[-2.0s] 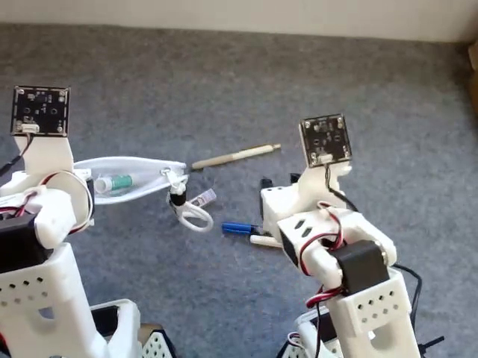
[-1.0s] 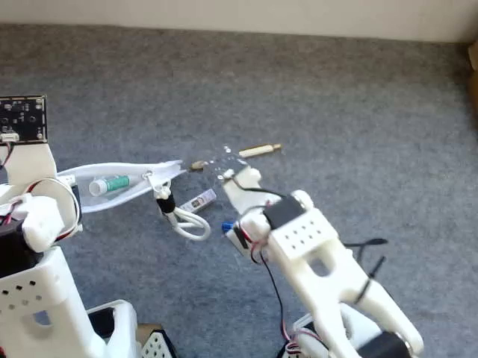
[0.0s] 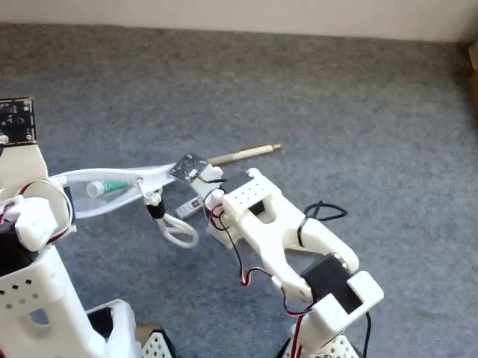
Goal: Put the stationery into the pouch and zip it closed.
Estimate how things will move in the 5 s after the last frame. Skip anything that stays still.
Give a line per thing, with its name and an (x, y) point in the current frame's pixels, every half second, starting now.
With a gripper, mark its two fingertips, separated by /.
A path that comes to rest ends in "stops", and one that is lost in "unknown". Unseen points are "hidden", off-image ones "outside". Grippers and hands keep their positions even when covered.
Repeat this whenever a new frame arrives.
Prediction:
white mesh zipper pouch: (111, 191) (112, 190) (114, 188) (115, 187) (116, 186) (118, 184) (118, 184) (118, 184) (118, 186) stops
blue marker: hidden hidden hidden hidden hidden (208, 190) (179, 181) (142, 169) (129, 173) (122, 180) (116, 185)
left gripper: (55, 197)/(60, 193) (56, 197)/(60, 193) (56, 196)/(60, 193) (58, 195)/(62, 191) (61, 194)/(65, 190) (64, 192)/(68, 188) stops
right gripper: (235, 237)/(243, 222) (242, 224)/(250, 212) (249, 212)/(256, 202) (238, 200)/(248, 192) (216, 190)/(228, 182) (193, 180)/(209, 171) (166, 168)/(185, 156) (138, 156)/(159, 140) (120, 163)/(139, 147) (105, 175)/(120, 159) (95, 185)/(111, 163)

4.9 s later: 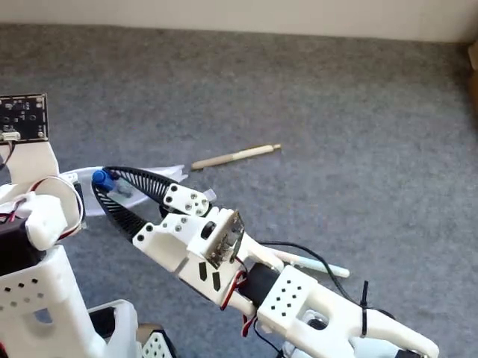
pastel pink and blue pen: (298, 260) (298, 260) (298, 260) hidden hidden hidden hidden (298, 260) (294, 258) (273, 248) (252, 238)
right gripper: (93, 184)/(105, 169) (98, 190)/(118, 161) (121, 187)/(142, 159) (164, 201)/(185, 177) (212, 232)/(231, 210) (245, 254)/(260, 234) (254, 261)/(266, 242) (259, 259)/(268, 243) (258, 253)/(264, 244) (243, 238)/(252, 230) (228, 223)/(240, 215)

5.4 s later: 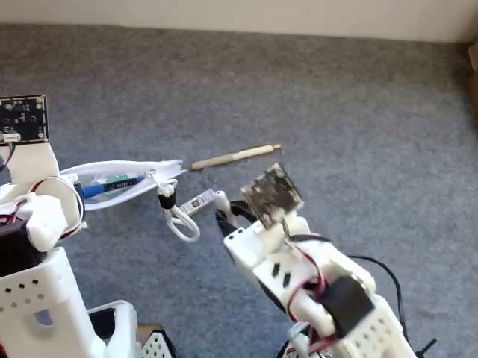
pastel pink and blue pen: (235, 230) (204, 202) (154, 181) (125, 168) (125, 172) (129, 180) (127, 183) (124, 185) (122, 187) stops
right gripper: (217, 211)/(230, 204) (200, 182)/(219, 174) (158, 166)/(183, 154) (117, 151)/(137, 140) (112, 161)/(128, 150) (116, 179)/(128, 165) (116, 182)/(133, 158) (126, 185)/(149, 150) (169, 180)/(195, 150) (217, 165)/(246, 151) (232, 154)/(260, 153)

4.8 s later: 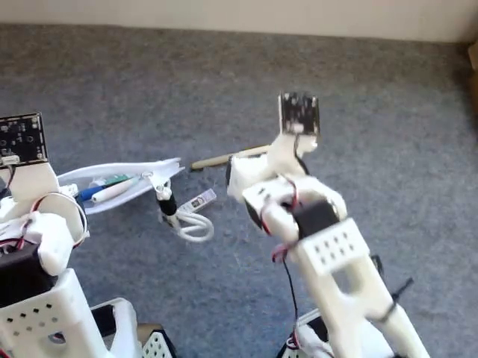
white mesh zipper pouch: (117, 186) (117, 186) (117, 186) (117, 186) (117, 186) (117, 186) (117, 186) (117, 186) (117, 186) (124, 186) (131, 186)
blue marker: (107, 188) (107, 188) (107, 188) (107, 188) (107, 188) (107, 188) (107, 188) (107, 188) (107, 188) (113, 186) (119, 185)
pastel pink and blue pen: (119, 189) (119, 189) (119, 189) (119, 189) (119, 189) (119, 189) (119, 189) (119, 189) (119, 189) (124, 188) (129, 187)
beige click pen: (236, 157) (236, 157) (236, 157) (236, 157) (236, 157) (238, 160) (241, 165) (242, 168) (245, 178) (243, 189) (232, 197)
small pencil lead case: (196, 204) (196, 204) (196, 204) (196, 204) (196, 204) (197, 205) (198, 208) (201, 212) stops
left gripper: (65, 200)/(69, 196) (65, 200)/(69, 196) (65, 200)/(69, 196) (65, 200)/(69, 196) (65, 200)/(69, 196) (65, 200)/(69, 196) (65, 200)/(69, 196) (65, 200)/(69, 196) (65, 200)/(69, 196) (73, 197)/(78, 194) (83, 194)/(88, 191)
right gripper: (231, 158)/(260, 153) (233, 149)/(260, 152) (236, 143)/(259, 153) (244, 144)/(262, 156) (249, 146)/(260, 157) (251, 148)/(261, 157) (253, 149)/(262, 156) (251, 147)/(262, 152) (250, 147)/(262, 151) (244, 150)/(257, 153) (230, 159)/(244, 160)

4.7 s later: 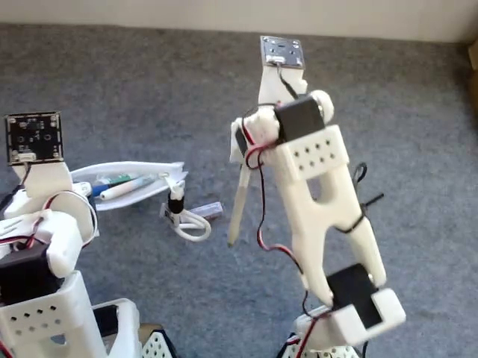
beige click pen: (241, 193) (225, 196) (203, 186) (173, 168) (156, 150) (155, 135) (145, 129) (149, 152) (143, 172) (138, 180) (133, 187)
right gripper: (240, 151)/(254, 154) (222, 163)/(236, 162) (196, 166)/(212, 159) (168, 152)/(186, 145) (146, 142)/(162, 133) (144, 125)/(162, 114) (135, 118)/(152, 108) (138, 148)/(152, 137) (133, 170)/(145, 149) (145, 168)/(159, 147) (166, 168)/(182, 149)

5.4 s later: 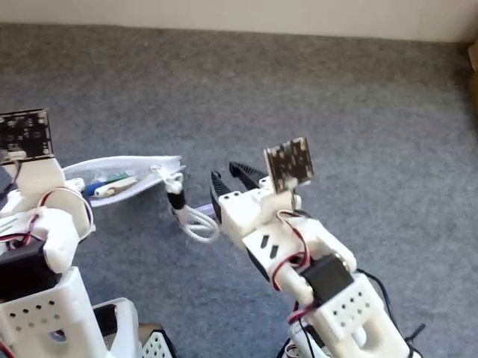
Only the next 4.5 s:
white mesh zipper pouch: (122, 181) (119, 181) (112, 176) (112, 176) (112, 176) (112, 176) (90, 179) (63, 183) (46, 186) (45, 188)
blue marker: (110, 183) (105, 184) (100, 183) (100, 183) (100, 183) (100, 183) (78, 188) (51, 194) (34, 198) (33, 199)
pastel pink and blue pen: (120, 185) (116, 186) (111, 184) (111, 184) (111, 184) (111, 184) (89, 188) (63, 194) (47, 197) (45, 199)
beige click pen: (125, 186) (121, 186) (114, 185) (114, 185) (114, 185) (114, 185) (94, 189) (69, 194) (53, 197) (53, 198)
green and white glue stick: (114, 177) (111, 177) (108, 177) (108, 177) (108, 177) (108, 177) (85, 182) (57, 189) (39, 193) (38, 194)
left gripper: (71, 194)/(75, 190) (66, 195)/(70, 191) (58, 196)/(63, 192) (58, 196)/(63, 192) (58, 196)/(63, 192) (58, 196)/(63, 192) (41, 201)/(46, 197) (20, 207)/(24, 203) (7, 212)/(11, 207) (6, 213)/(9, 208)
right gripper: (214, 172)/(231, 163) (211, 189)/(232, 189) (204, 207)/(223, 209) (196, 204)/(214, 210) (199, 205)/(216, 212) (209, 205)/(225, 212) (207, 209)/(223, 211) (203, 214)/(219, 209) (198, 219)/(212, 207) (191, 225)/(201, 207)

